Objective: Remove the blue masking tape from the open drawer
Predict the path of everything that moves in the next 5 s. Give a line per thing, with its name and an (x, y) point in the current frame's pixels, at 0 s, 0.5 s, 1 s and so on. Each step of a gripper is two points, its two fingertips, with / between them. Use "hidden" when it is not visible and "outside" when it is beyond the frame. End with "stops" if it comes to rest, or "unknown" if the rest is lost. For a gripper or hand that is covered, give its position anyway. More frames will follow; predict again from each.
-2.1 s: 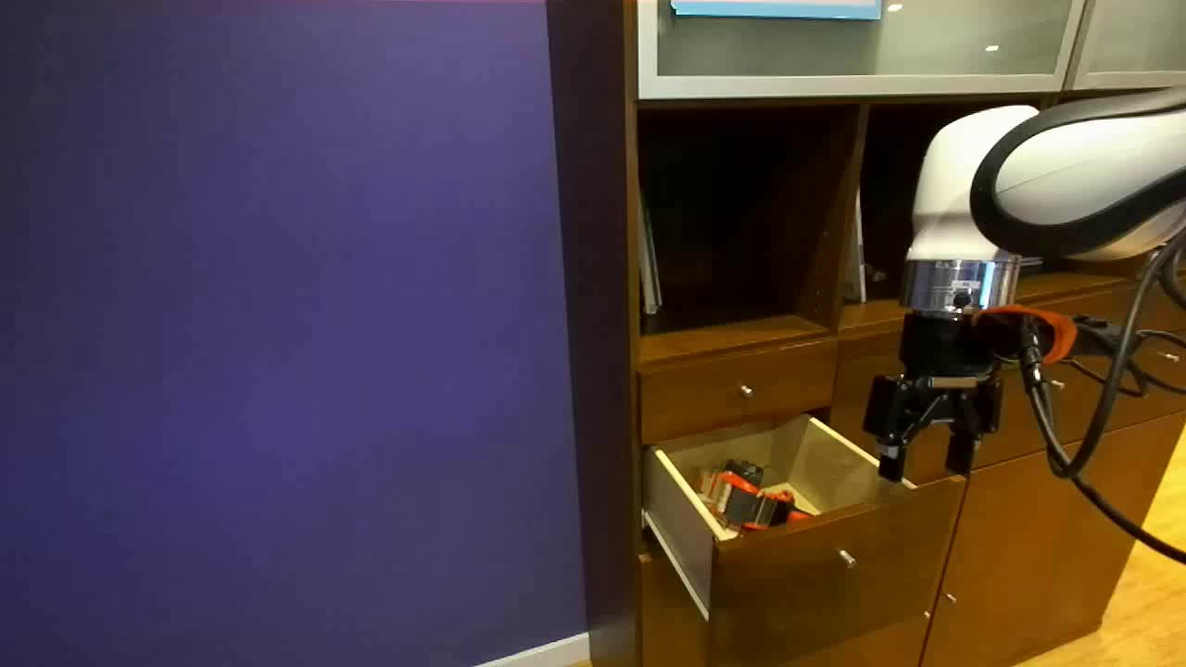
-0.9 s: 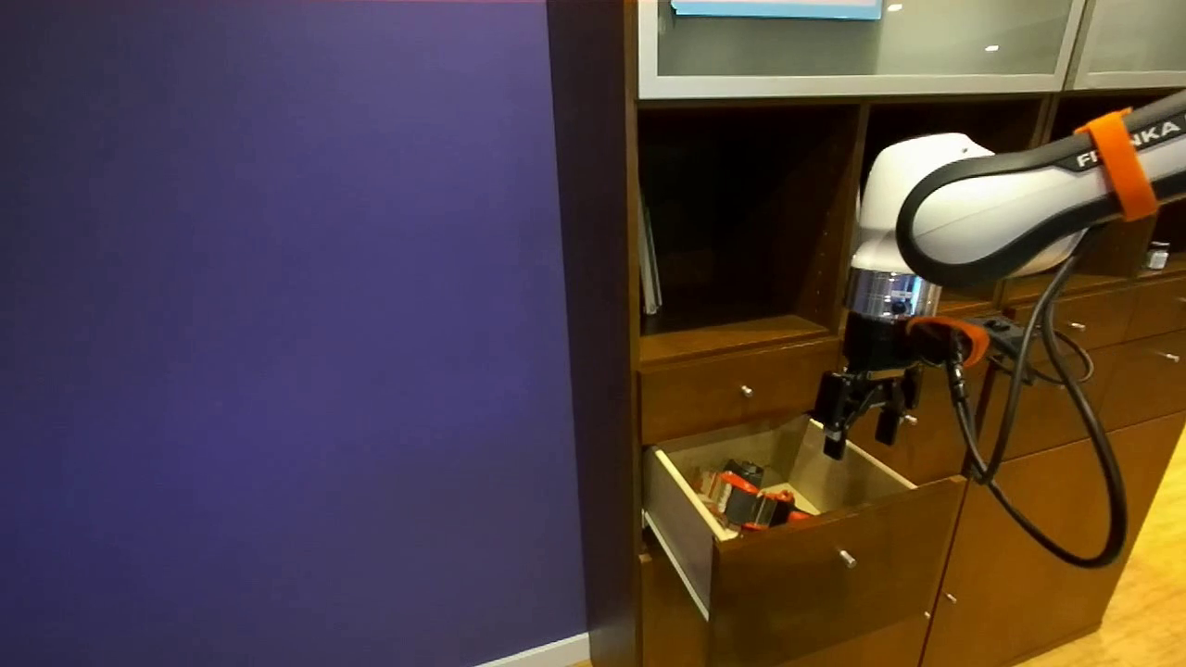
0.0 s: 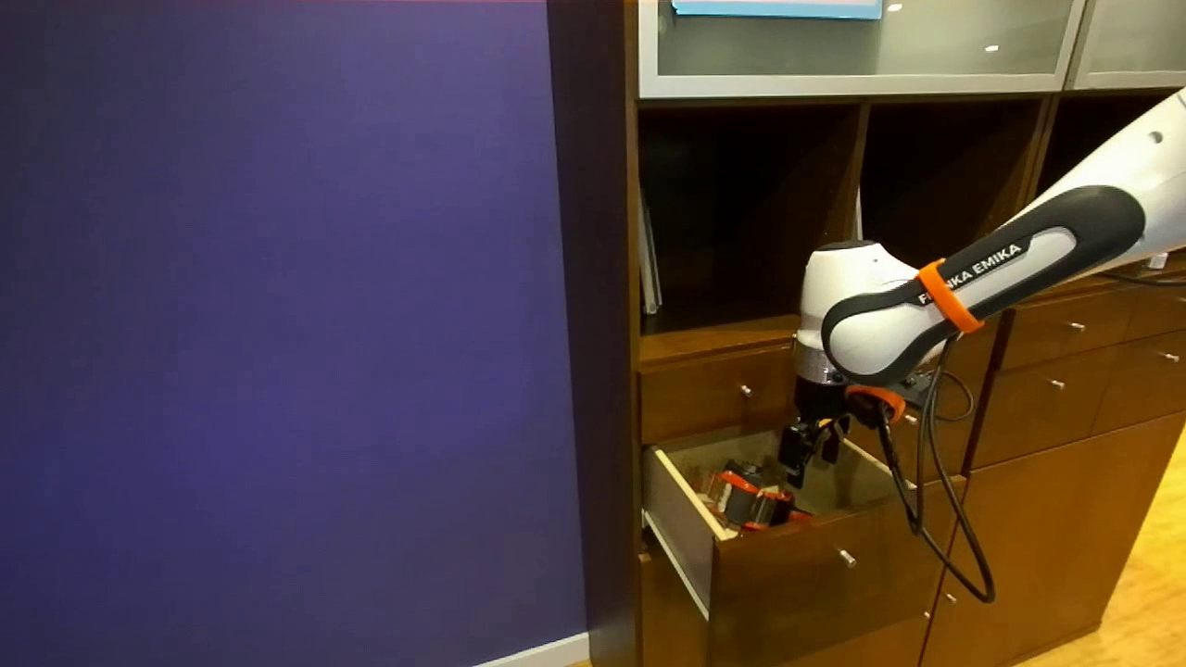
gripper: (828, 461)/(796, 484) (827, 465)/(796, 488) (825, 469)/(799, 495) (820, 472)/(802, 502) (813, 484)/(800, 516) (804, 493)/(793, 526) (801, 495)/(788, 528) (812, 507)/(795, 540) (804, 519)/(782, 547) (796, 525)/(773, 553) (787, 530)/(765, 556)

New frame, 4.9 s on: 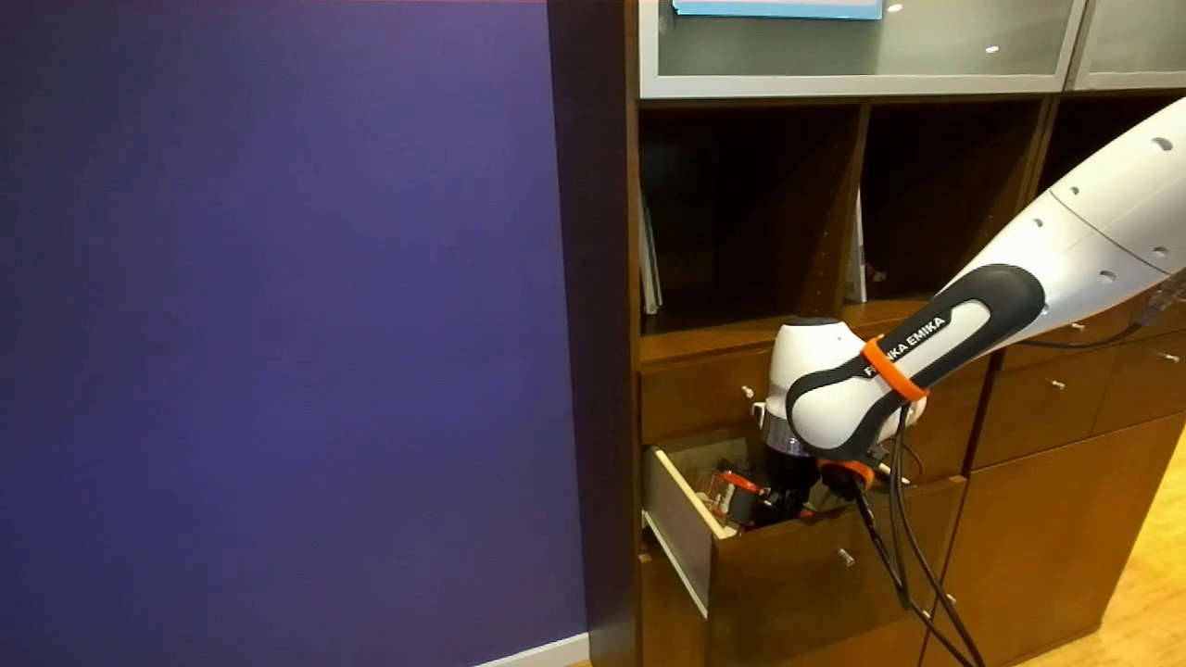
gripper: (788, 531)/(766, 557) (777, 523)/(756, 543) (761, 515)/(740, 529) (761, 514)/(740, 532) (760, 513)/(745, 536) (765, 515)/(754, 539) (783, 534)/(773, 560) (789, 532)/(776, 561) (800, 541)/(787, 568) (794, 547)/(785, 565) (787, 554)/(785, 558)

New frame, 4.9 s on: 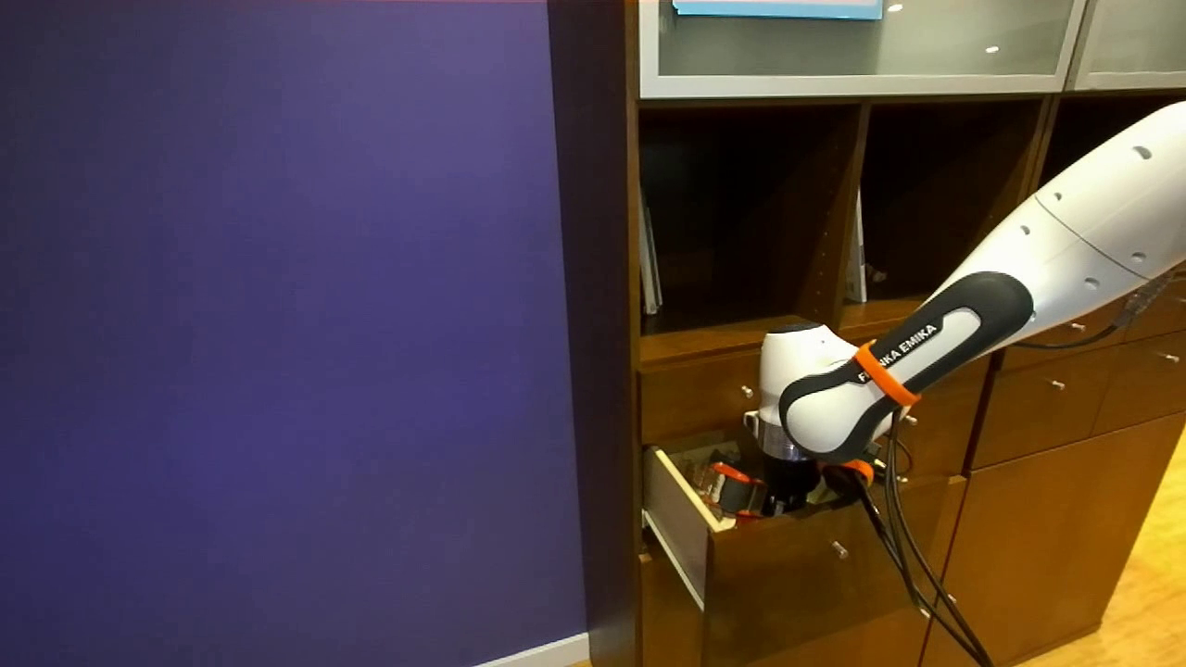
blue masking tape roll: hidden hidden hidden hidden hidden (827, 476) (816, 476) (800, 447) (786, 406) (778, 365) (769, 324)
red and black tape dispenser: (751, 497) (750, 496) (749, 487) (748, 476) (747, 465) (748, 466) (750, 492) stops
gripper: (787, 554)/(784, 560) (787, 554)/(785, 558) (793, 531)/(790, 535) (805, 501)/(801, 505) (811, 478)/(807, 482) (824, 486)/(821, 491) (825, 492)/(825, 497) (805, 460)/(806, 464) (790, 407)/(791, 411) (777, 358)/(777, 362) (766, 328)/(764, 332)

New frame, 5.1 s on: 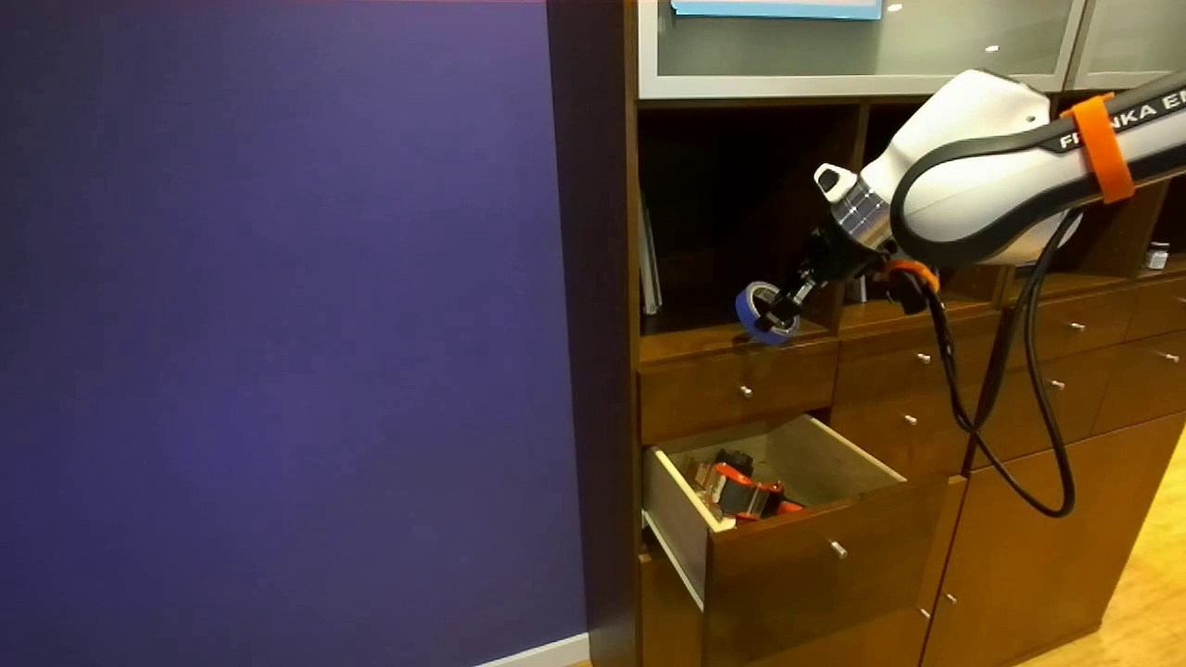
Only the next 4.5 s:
gripper: (764, 323)/(761, 326) (752, 325)/(749, 329) (749, 326)/(746, 330) (750, 317)/(747, 322) (740, 318)/(734, 332) (744, 305)/(730, 339) (764, 287)/(739, 321) (801, 303)/(768, 330) (867, 350)/(829, 371) (929, 373)/(886, 389)

